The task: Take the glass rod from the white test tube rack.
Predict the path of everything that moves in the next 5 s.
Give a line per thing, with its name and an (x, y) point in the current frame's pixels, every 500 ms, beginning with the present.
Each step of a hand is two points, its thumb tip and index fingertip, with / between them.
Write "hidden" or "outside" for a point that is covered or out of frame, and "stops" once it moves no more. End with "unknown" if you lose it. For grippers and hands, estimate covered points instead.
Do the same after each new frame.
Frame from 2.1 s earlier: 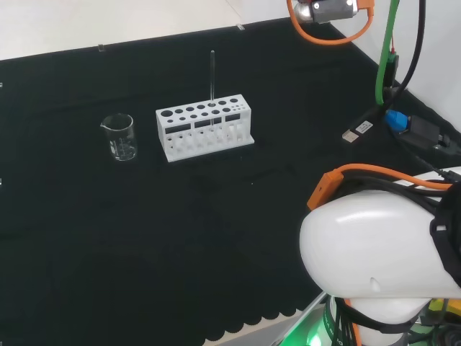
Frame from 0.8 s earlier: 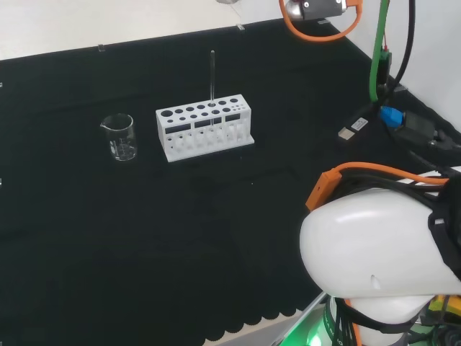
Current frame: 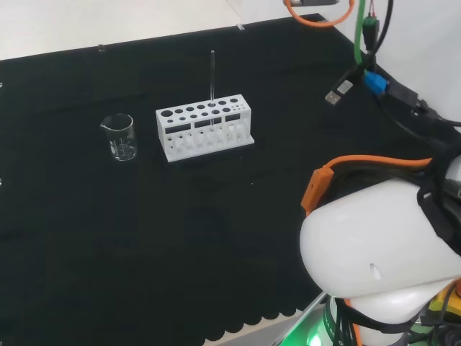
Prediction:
five-fingered robot hand: outside outside outside outside outside outside (188, 0)/(187, 0) (197, 15)/(194, 0) (202, 27)/(199, 0) (202, 36)/(200, 9) (205, 45)/(203, 19)

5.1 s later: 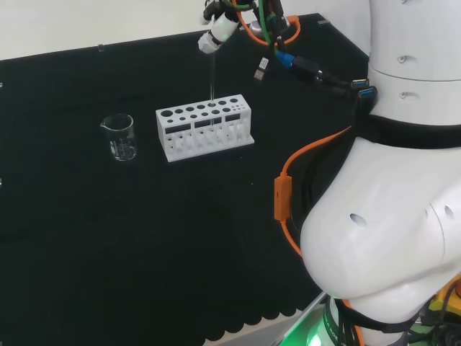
clear glass rod: (212, 91) (212, 91) (212, 91) (212, 91) (212, 91) (212, 91) (212, 91) (212, 91) (212, 91) (214, 87) (211, 71)
five-fingered robot hand: (205, 47)/(204, 22) (205, 58)/(202, 36) (202, 61)/(203, 43) (202, 67)/(203, 49) (205, 70)/(204, 54) (209, 72)/(208, 58) (210, 72)/(208, 59) (210, 72)/(208, 60) (211, 69)/(207, 61) (215, 68)/(207, 58) (212, 52)/(204, 42)

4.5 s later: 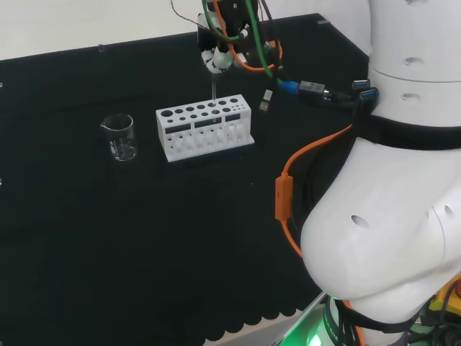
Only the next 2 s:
clear glass rod: (214, 87) (211, 71) (208, 57) (204, 49) (200, 43)
five-fingered robot hand: (215, 68)/(207, 58) (212, 52)/(204, 42) (209, 38)/(201, 27) (204, 28)/(197, 17) (201, 19)/(193, 8)

